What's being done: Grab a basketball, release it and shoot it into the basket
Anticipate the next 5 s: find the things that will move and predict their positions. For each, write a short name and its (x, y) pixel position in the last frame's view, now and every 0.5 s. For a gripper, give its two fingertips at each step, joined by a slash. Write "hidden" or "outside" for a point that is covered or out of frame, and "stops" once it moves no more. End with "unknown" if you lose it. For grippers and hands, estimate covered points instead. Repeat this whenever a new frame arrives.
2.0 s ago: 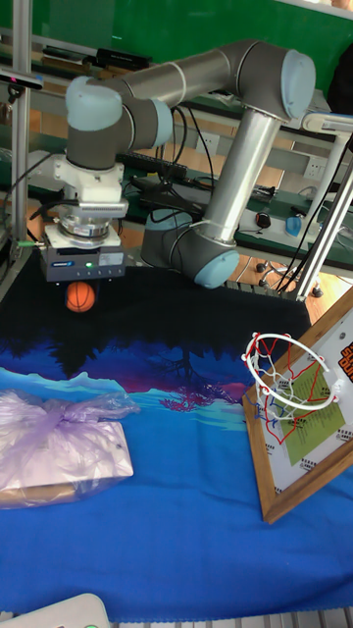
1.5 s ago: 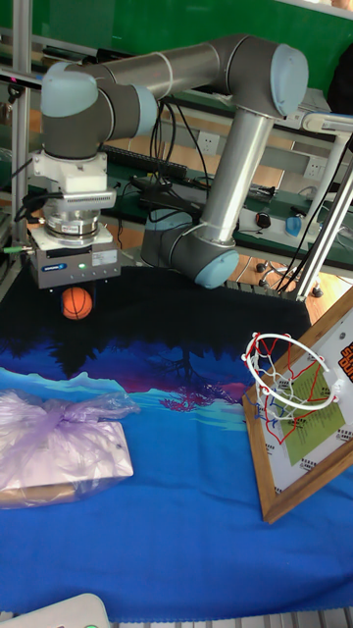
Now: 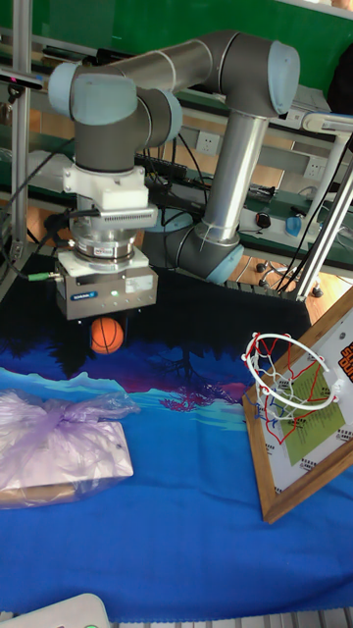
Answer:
small orange basketball: (106, 336) (108, 338) (109, 341) (111, 344) (171, 344) (221, 337) (255, 317) (275, 317) (285, 330) (280, 346) (212, 372)
robot gripper: (89, 343)/(125, 340) (91, 346)/(127, 343) (92, 350)/(129, 345) (93, 352)/(131, 348) (155, 356)/(192, 346) (205, 350)/(243, 335) (240, 333)/(276, 312) (260, 334)/(296, 310) (269, 347)/(308, 323) (276, 358)/(318, 331) (273, 356)/(318, 324)

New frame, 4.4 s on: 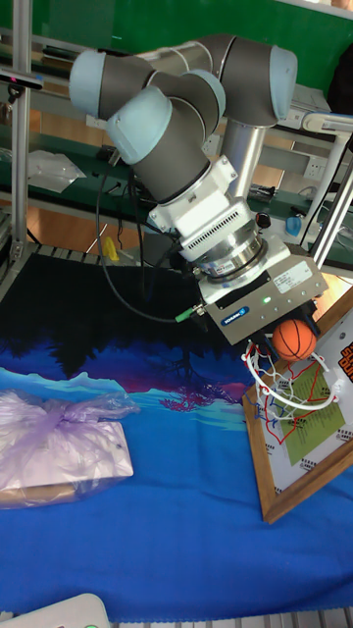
small orange basketball: (294, 341) (226, 367) (158, 393) (128, 393) (154, 352) (181, 312) (198, 288) (200, 289) stops
robot gripper: (276, 358)/(318, 333) (273, 356)/(318, 325) (270, 355)/(318, 317) (244, 347)/(288, 311) (183, 329)/(212, 307) (123, 312)/(137, 303) (89, 307)/(94, 307) (95, 322)/(100, 321) (99, 334)/(105, 333) (119, 337)/(124, 336) (138, 340)/(144, 339)

